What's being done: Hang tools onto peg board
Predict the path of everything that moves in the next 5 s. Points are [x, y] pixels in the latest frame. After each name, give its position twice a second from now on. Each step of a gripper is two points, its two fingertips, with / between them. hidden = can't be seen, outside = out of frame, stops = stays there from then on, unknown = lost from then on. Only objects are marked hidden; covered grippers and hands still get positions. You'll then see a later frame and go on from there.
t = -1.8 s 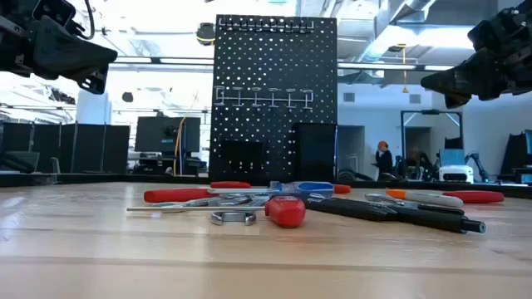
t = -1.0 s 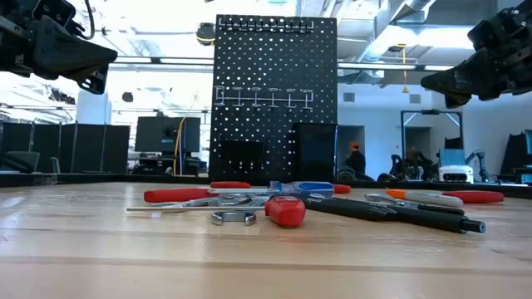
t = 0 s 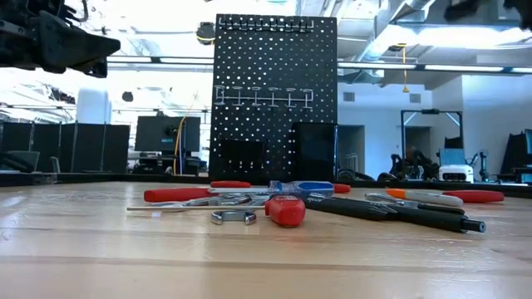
silver combination wrench: [411, 203] [411, 203] [411, 203] [412, 203] [394, 194] [327, 88] [295, 42] [303, 22] [306, 23] [308, 29] [309, 35]
left gripper: [120, 44]/[117, 46] [122, 49]/[120, 51] [124, 52]/[121, 54] [124, 52]/[121, 54] [124, 52]/[121, 54] [129, 30]/[126, 32] [139, 51]/[136, 53] stops
right gripper: [445, 16]/[451, 17] [390, 50]/[387, 40] [397, 151]/[377, 135] [406, 199]/[379, 198] [362, 201]/[363, 195] [318, 88]/[313, 81] [287, 32]/[289, 31] [299, 14]/[302, 15] [302, 16]/[305, 17] [303, 24]/[305, 24] [303, 31]/[306, 32]

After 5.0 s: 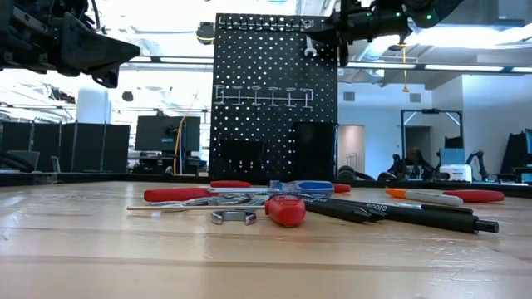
silver combination wrench: [309, 35] [309, 40] [308, 44] stops
silver combination wrench: [376, 203] [376, 203] [376, 203] [376, 203] [376, 203] [376, 203] [377, 203] [379, 205] [381, 206] [385, 200] [364, 170]
black click pen: [417, 215] [417, 215] [417, 215] [417, 215] [418, 215] [420, 216] [420, 216] [404, 217] [381, 218] [385, 219] [387, 219]
black pen with white logo: [330, 208] [330, 208] [330, 208] [330, 208] [330, 208] [330, 208] [330, 208] [323, 209] [313, 210] stops
black pen: [344, 208] [344, 208] [344, 208] [344, 208] [344, 208] [344, 208] [344, 208] [338, 208] [330, 209] stops
right gripper: [303, 31]/[306, 32] [323, 51]/[323, 51] [342, 72]/[341, 70] [356, 111]/[353, 107] [350, 202]/[345, 198] [355, 203]/[350, 198] [352, 195]/[348, 191] [348, 187]/[343, 182] [352, 209]/[347, 201] [367, 204]/[361, 198] [352, 172]/[348, 166]

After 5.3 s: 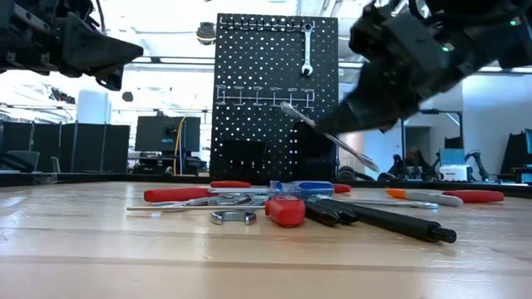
silver combination wrench: [329, 136] [310, 89] [291, 41] [286, 33] [285, 35] [281, 42] [271, 44] [271, 46] [280, 27] [279, 22] [278, 12]
left gripper: [143, 51]/[140, 52] [217, 52]/[208, 54] [290, 53]/[276, 56] [305, 52]/[292, 55] [304, 51]/[296, 53] [299, 59]/[292, 60] [287, 62]/[281, 63] [284, 68]/[278, 67] [289, 56]/[278, 58] [286, 48]/[276, 51] [284, 35]/[274, 39]
right gripper: [321, 133]/[317, 127] [302, 82]/[301, 79] [282, 30]/[286, 30] [279, 21]/[283, 21] [279, 21]/[283, 22] [290, 8]/[295, 9] [271, 35]/[266, 28] [253, 37]/[257, 37] [263, 16]/[268, 17] [263, 8]/[267, 10] [263, 8]/[268, 10]

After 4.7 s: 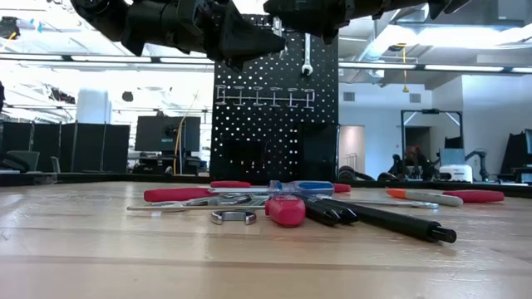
silver combination wrench: [278, 19] [278, 8] [294, 2] [298, 8] [297, 17] [296, 25] [295, 27] [295, 24] [295, 25] [295, 30] [295, 35]
left gripper: [285, 43]/[275, 47] [284, 30]/[274, 34] [277, 59]/[268, 61] [277, 65]/[269, 66] [277, 65]/[269, 66] [277, 64]/[269, 65] [277, 64]/[269, 64] [278, 60]/[269, 61] stops
right gripper: [263, 7]/[268, 8] [263, 9]/[268, 11] [287, 3]/[291, 3] [291, 15]/[294, 15] [290, 27]/[293, 28] [289, 35]/[292, 36] [287, 36]/[291, 37] [288, 33]/[291, 34] [288, 34]/[291, 35] [288, 33]/[295, 41] [289, 32]/[298, 45]

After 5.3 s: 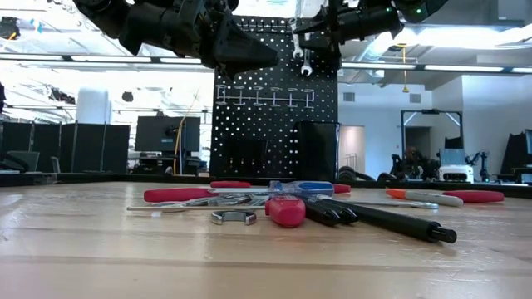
silver combination wrench: [296, 37] [293, 46] stops
silver combination wrench: [382, 203] [382, 203] [382, 203] [382, 203] [382, 203] [382, 203] [382, 203] [382, 203] [382, 203] [406, 205] [409, 208]
left gripper: [278, 59]/[269, 61] [278, 59]/[269, 61] [278, 56]/[270, 58] [279, 56]/[271, 58] [279, 56]/[271, 58] [272, 67]/[265, 67] [251, 97]/[246, 95] [242, 104]/[238, 101] [252, 75]/[247, 73] [287, 72]/[280, 71] [301, 85]/[294, 83]
right gripper: [293, 32]/[300, 45] [298, 50]/[302, 60] [283, 21]/[288, 23] [291, 19]/[295, 23] [295, 21]/[298, 26] [298, 33]/[301, 37] [316, 53]/[319, 53] [331, 104]/[332, 99] [343, 199]/[337, 191] [361, 206]/[355, 197] [396, 207]/[390, 199]

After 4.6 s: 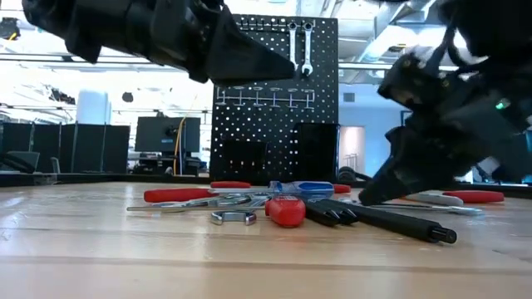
silver combination wrench: [411, 206] [409, 208] [408, 210] [412, 210] [416, 209] [415, 206] [411, 200] [391, 201] [399, 205] [405, 205] [420, 207]
black click pen: [387, 219] [387, 219] [390, 219] [402, 219] [415, 218] stops
left gripper: [294, 72]/[287, 71] [303, 88]/[296, 86] [314, 110]/[308, 107] [337, 158]/[337, 151] [361, 205]/[366, 195] [359, 204]/[363, 197] [363, 204]/[367, 199] [336, 196]/[342, 192] [334, 196]/[339, 192] [328, 176]/[333, 172] [326, 163]/[331, 158]
right gripper: [365, 206]/[359, 197] [404, 207]/[398, 200] [437, 209]/[430, 203] [448, 210]/[437, 202] [459, 211]/[444, 202] [469, 210]/[451, 199] [464, 204]/[445, 195] [453, 118]/[446, 111] [399, 190]/[385, 181] [367, 206]/[355, 198] [370, 199]/[362, 191]

